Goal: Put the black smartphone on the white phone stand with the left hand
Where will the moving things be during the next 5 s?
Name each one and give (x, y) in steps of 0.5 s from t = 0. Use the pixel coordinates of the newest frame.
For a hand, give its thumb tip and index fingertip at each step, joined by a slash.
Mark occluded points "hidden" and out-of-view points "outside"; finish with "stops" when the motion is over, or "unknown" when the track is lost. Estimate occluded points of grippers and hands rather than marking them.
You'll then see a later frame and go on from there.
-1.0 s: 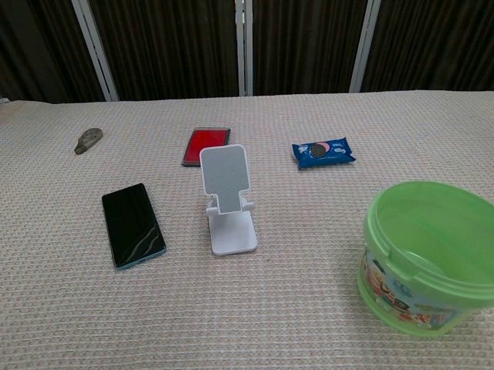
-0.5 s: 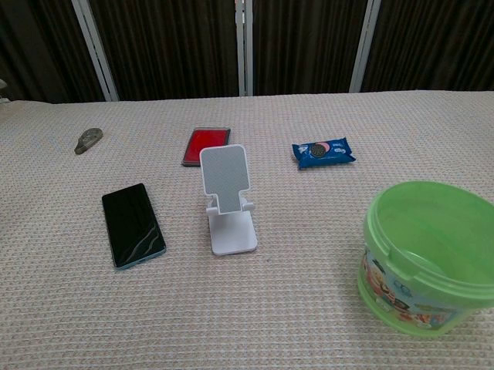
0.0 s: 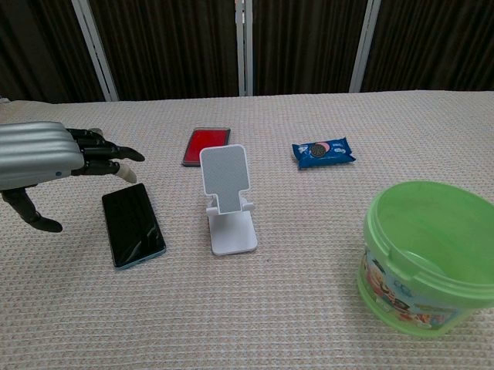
black smartphone: (133, 225) (133, 225) (137, 224) (139, 210) (153, 177) (185, 132) (210, 130) (220, 146) (223, 152) stops
left robot hand: (60, 228)/(134, 180) (90, 243)/(157, 209) (114, 242)/(175, 217) (122, 234)/(178, 211) (137, 205)/(193, 182) (161, 160)/(231, 149) (184, 156)/(256, 159) (195, 173)/(266, 179) (197, 178)/(268, 185) (194, 171)/(281, 177) (163, 118)/(257, 88)

